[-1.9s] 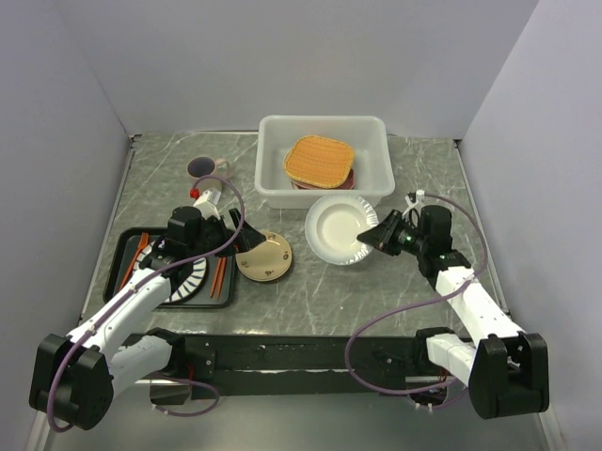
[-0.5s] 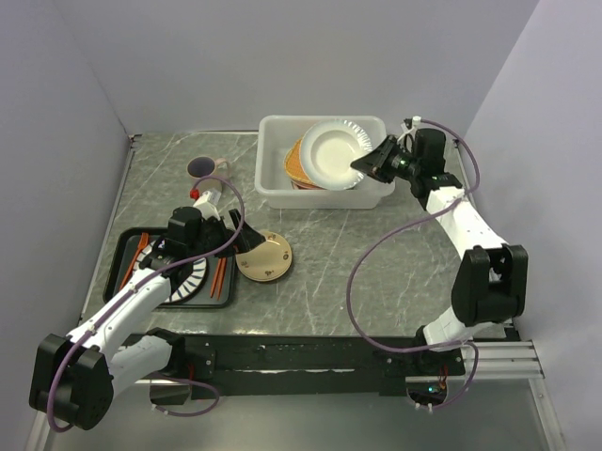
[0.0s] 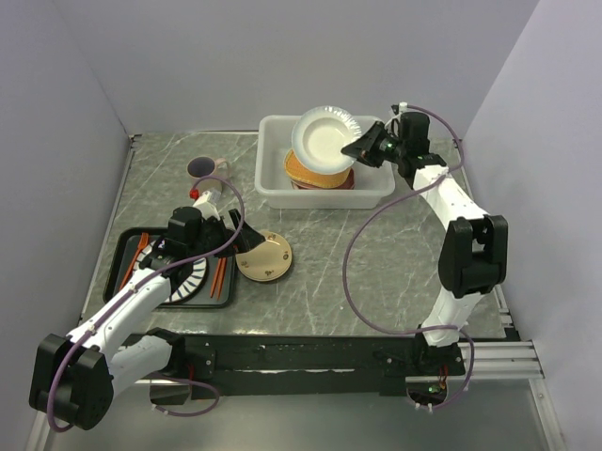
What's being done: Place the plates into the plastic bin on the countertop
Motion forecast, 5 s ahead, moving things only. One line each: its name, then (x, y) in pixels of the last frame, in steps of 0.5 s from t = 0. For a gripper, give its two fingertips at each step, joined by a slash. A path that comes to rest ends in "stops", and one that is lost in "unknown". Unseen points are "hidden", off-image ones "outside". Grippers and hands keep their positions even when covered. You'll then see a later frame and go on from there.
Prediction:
white fluted plate: (326, 140) (321, 138) (319, 143) (320, 152) stops
robot's right gripper: (342, 150)/(344, 152) (336, 148)/(337, 150) (333, 152)/(335, 154) (334, 162)/(336, 164) (333, 163)/(335, 165) (331, 155)/(349, 167) (338, 132)/(361, 143) (328, 162)/(351, 172) (310, 186)/(334, 191) (300, 220)/(322, 224) (287, 241)/(307, 243)

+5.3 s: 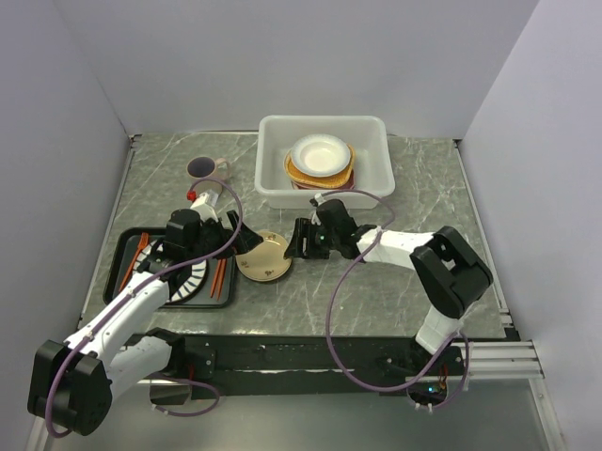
beige floral plate: (264, 256) (264, 259) (264, 257) (268, 254) (270, 252) (275, 243) (287, 230) (298, 204) (303, 176) (307, 162) (312, 149)
robot's right gripper: (285, 255)/(302, 256) (287, 255)/(292, 256) (289, 250)/(289, 250) (292, 244)/(292, 244) (294, 244)/(294, 244) (299, 238)/(299, 238) (316, 225)/(316, 225) (326, 201)/(326, 201) (330, 174)/(330, 174) (334, 160)/(334, 160) (336, 150)/(336, 150)

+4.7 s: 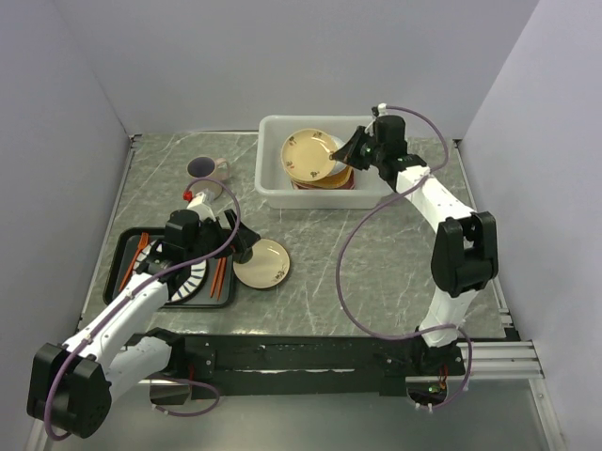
robot's right gripper: (335, 156)/(335, 156) (339, 146)/(339, 146) (340, 148)/(340, 148) (342, 157)/(342, 157) (335, 148)/(353, 159) (340, 137)/(360, 149) (329, 162)/(350, 173) (299, 191)/(322, 197) (287, 227)/(310, 230) (277, 243)/(299, 243) (275, 257)/(294, 256)

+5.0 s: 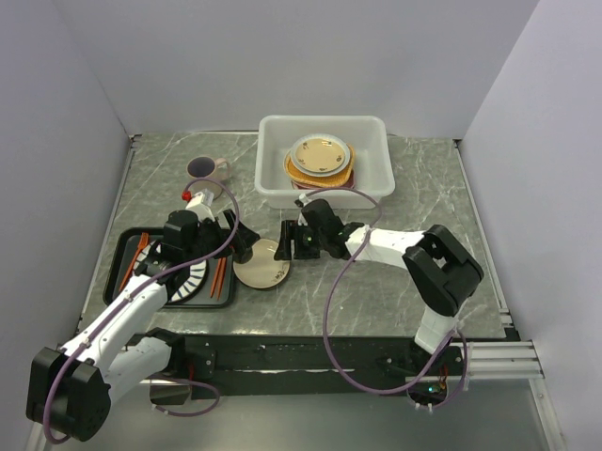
cream plate with dark patch: (262, 263) (261, 264) (261, 268) (263, 266) (269, 264) (271, 258) (277, 249) (298, 218) (303, 193) (310, 161) (318, 149)
robot's right gripper: (275, 257)/(294, 256) (282, 261)/(289, 261) (284, 261)/(285, 261) (287, 257)/(287, 257) (292, 254)/(293, 254) (295, 248)/(295, 248) (302, 241)/(302, 240) (323, 215)/(324, 215) (327, 191)/(328, 191) (336, 160)/(337, 161) (343, 149)/(343, 149)

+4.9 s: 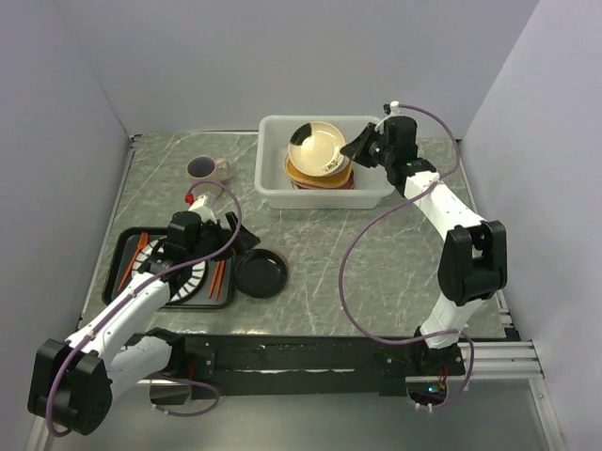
robot's right gripper: (342, 150)/(343, 151) (344, 137)/(345, 137) (341, 147)/(342, 147) (343, 153)/(343, 153) (339, 150)/(346, 155) (344, 144)/(363, 157) (333, 138)/(354, 148) (303, 189)/(326, 194) (286, 224)/(310, 224) (285, 251)/(305, 250) (282, 272)/(298, 270)

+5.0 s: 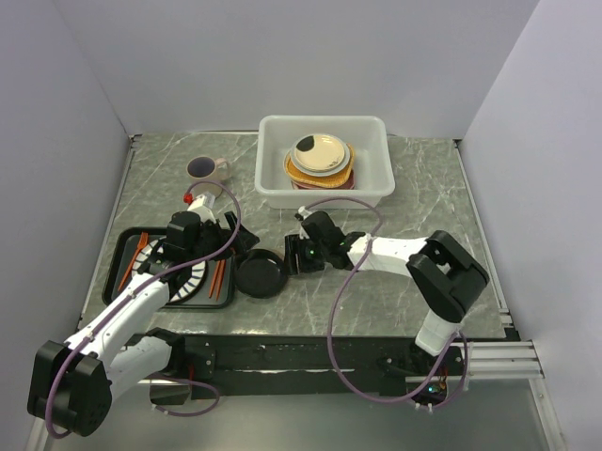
black plate: (261, 273) (260, 286) (263, 281) (278, 265) (285, 262) (286, 262) (285, 258) (284, 253) stops
translucent brown plate: (264, 270) (262, 285) (269, 281) (282, 266) (288, 264) (291, 268) stops
robot's left gripper: (234, 245)/(258, 238) (234, 245)/(258, 238) (235, 248)/(259, 242) (237, 257)/(260, 250) (251, 267)/(266, 262) (266, 264)/(266, 264) (261, 259)/(262, 259) (263, 256)/(263, 256) (266, 254)/(266, 254) (264, 255)/(264, 255) (255, 257)/(275, 253)
robot's right gripper: (282, 272)/(298, 270) (283, 275)/(284, 275) (288, 269)/(288, 269) (306, 257)/(306, 257) (309, 255)/(310, 255) (309, 258)/(321, 257) (304, 246)/(329, 246) (300, 249)/(324, 247) (302, 253)/(307, 253) stops

